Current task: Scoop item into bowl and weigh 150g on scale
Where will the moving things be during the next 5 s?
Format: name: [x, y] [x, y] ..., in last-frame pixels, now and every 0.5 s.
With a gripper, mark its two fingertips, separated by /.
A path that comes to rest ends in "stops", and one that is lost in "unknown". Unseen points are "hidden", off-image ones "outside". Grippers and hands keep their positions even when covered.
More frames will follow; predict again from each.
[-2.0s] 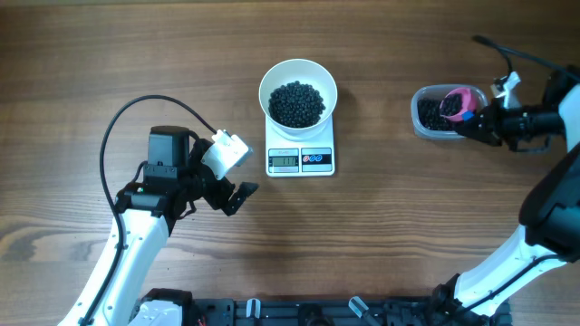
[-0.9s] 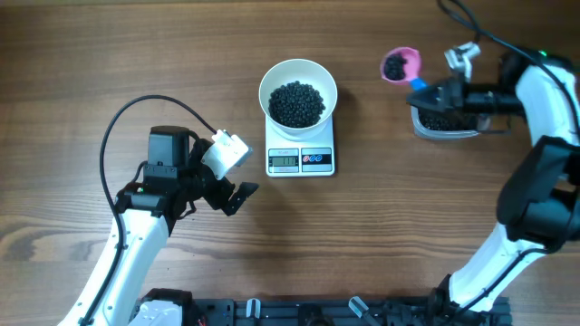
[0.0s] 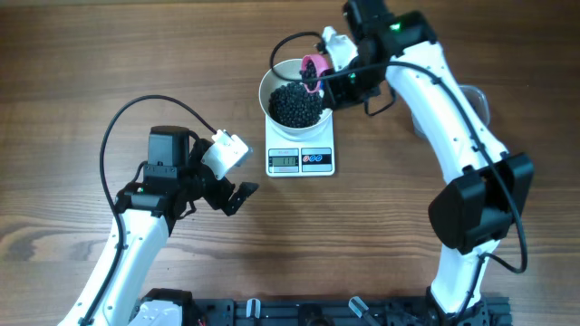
pink scoop with blue handle: [315, 75] hidden hidden [347, 61] [409, 92] [448, 111] [444, 109] [437, 112] [446, 103] [418, 74] [336, 57]
right gripper: [325, 90]/[322, 101] [297, 83]/[293, 91] [314, 70]/[310, 78] [349, 73]/[346, 83] [411, 102]/[408, 114] [448, 121]/[445, 133] [443, 121]/[441, 135] [439, 127]/[434, 139] [451, 121]/[444, 130] [427, 97]/[419, 104] [350, 81]/[343, 90]

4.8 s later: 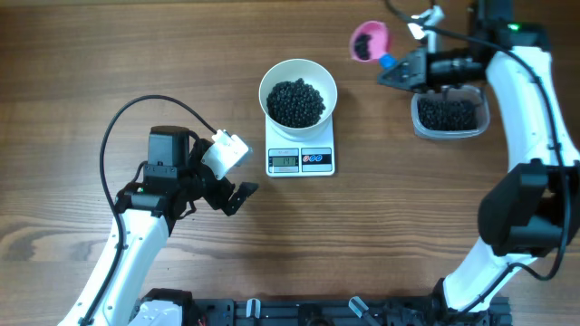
pink scoop with blue handle: [373, 45] [321, 70] [306, 82] [299, 84] [298, 81] [306, 72] [314, 63] [304, 76] [307, 77] [302, 78] [309, 73]
right gripper: [384, 72]/[377, 80] [333, 90]/[327, 100] [316, 97]/[311, 107] [310, 98]/[306, 107] [312, 96]/[308, 105] [321, 90]/[315, 100] [329, 85]/[323, 95] [316, 92]/[312, 102] [317, 92]/[314, 102] [315, 93]/[312, 103] [324, 91]/[319, 100]

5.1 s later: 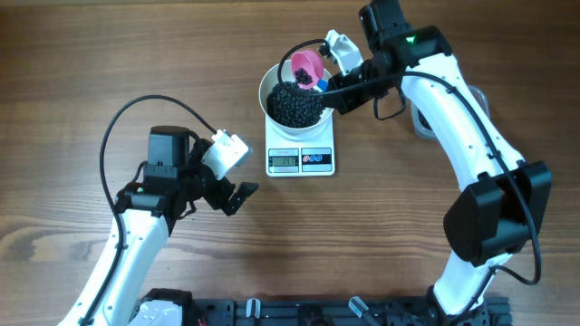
pink scoop with blue handle: [310, 72] [310, 77] [309, 82] [310, 81] [311, 79] [312, 78] [308, 81] [298, 82] [307, 67] [374, 42] [352, 41]
right gripper: [326, 91]/[321, 100] [324, 95]/[318, 103] [318, 96]/[314, 105] [320, 96]/[317, 105] [323, 95]/[319, 104] [325, 95]/[321, 104] [320, 95]/[315, 104] [314, 93]/[309, 103] [324, 88]/[318, 97] [385, 68]/[379, 77] [364, 69]/[358, 78]

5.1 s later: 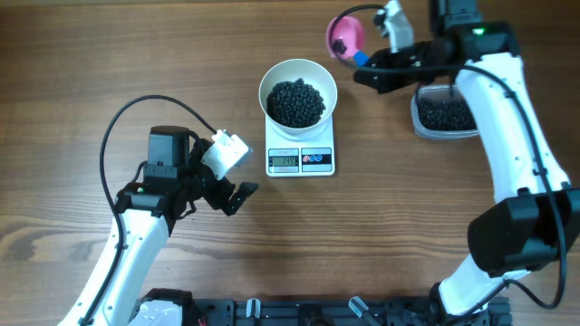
pink scoop with blue handle: [348, 41] [323, 53] [318, 54] [314, 53] [309, 55] [305, 56] [307, 53] [343, 60] [402, 74] [458, 89] hidden
right gripper: [360, 70]/[353, 78] [336, 77]/[333, 88] [329, 74]/[324, 82] [326, 74]/[321, 82] [324, 75]/[318, 84] [323, 78]/[318, 87] [325, 78]/[319, 88] [359, 82]/[353, 92] [415, 91]/[410, 101] [464, 101]/[460, 111] [452, 102]/[447, 111]

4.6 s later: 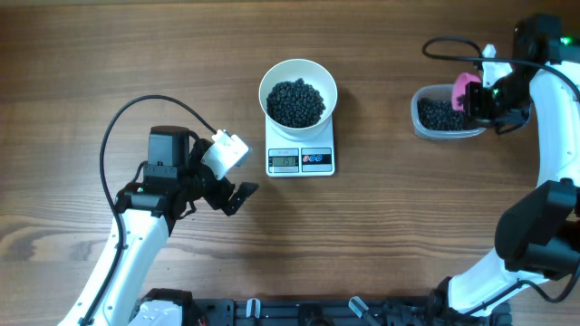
pink scoop with blue handle: [467, 92] hidden hidden [441, 85] [452, 89] [459, 80] [411, 66] [350, 51] [310, 48] [300, 65] [295, 77]
right gripper: [469, 102]/[465, 114] [448, 102]/[442, 110] [448, 99]/[442, 108] [438, 93]/[432, 103] [453, 101]/[447, 109] [458, 97]/[451, 104] [412, 83]/[405, 91] [353, 68]/[348, 77] [315, 64]/[310, 73] [307, 77]/[303, 86] [303, 87]/[298, 95]

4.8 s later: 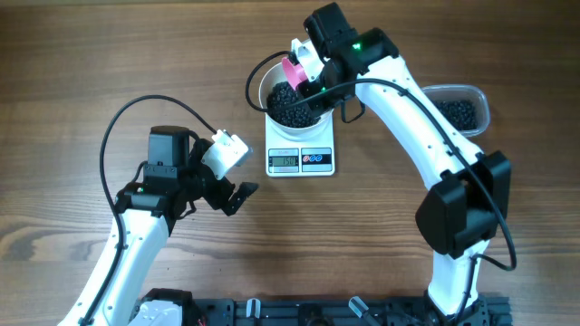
pink scoop with blue handle: [295, 75] [295, 79] [295, 83] [295, 87] [299, 88] [314, 69] [369, 52] [433, 66] [478, 92] hidden [428, 110]
right gripper: [303, 85]/[298, 93] [303, 89]/[298, 97] [303, 93]/[299, 102] [304, 97]/[299, 106] [312, 98]/[307, 107] [328, 86]/[323, 96] [380, 76]/[374, 85] [440, 88]/[433, 97] [465, 101]/[460, 114] [442, 107]/[437, 117] [425, 118]/[418, 126]

